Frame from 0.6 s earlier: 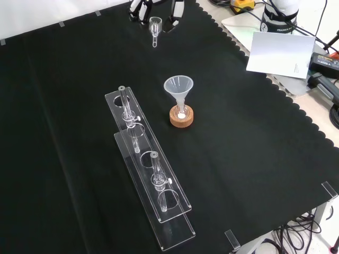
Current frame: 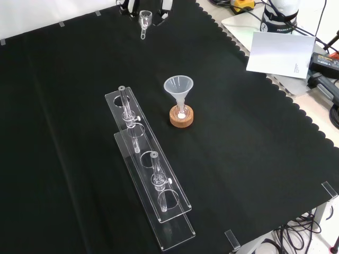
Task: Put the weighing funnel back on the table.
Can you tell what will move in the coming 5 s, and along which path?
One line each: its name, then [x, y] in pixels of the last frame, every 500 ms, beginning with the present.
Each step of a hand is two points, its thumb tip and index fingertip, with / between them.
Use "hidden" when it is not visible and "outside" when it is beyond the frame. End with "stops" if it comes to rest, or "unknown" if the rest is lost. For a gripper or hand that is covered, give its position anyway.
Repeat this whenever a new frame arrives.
clear glass weighing funnel: [145, 23] [136, 30] [127, 37] [120, 51] [117, 74] [119, 85] [119, 90] [118, 93] [117, 96] [117, 98] [117, 99]
white paper card: [280, 55] [280, 55] [280, 55] [280, 55] [279, 55] [279, 55] [279, 55] [277, 59] [275, 64] [272, 70] [270, 73]
robot hand: [155, 23]/[133, 16] [147, 30]/[125, 25] [138, 37]/[116, 33] [132, 51]/[109, 48] [128, 73]/[106, 71] [129, 83]/[108, 81] [129, 88]/[108, 87] [129, 90]/[105, 91] [129, 92]/[101, 94] [129, 95]/[97, 98] [132, 94]/[93, 96]

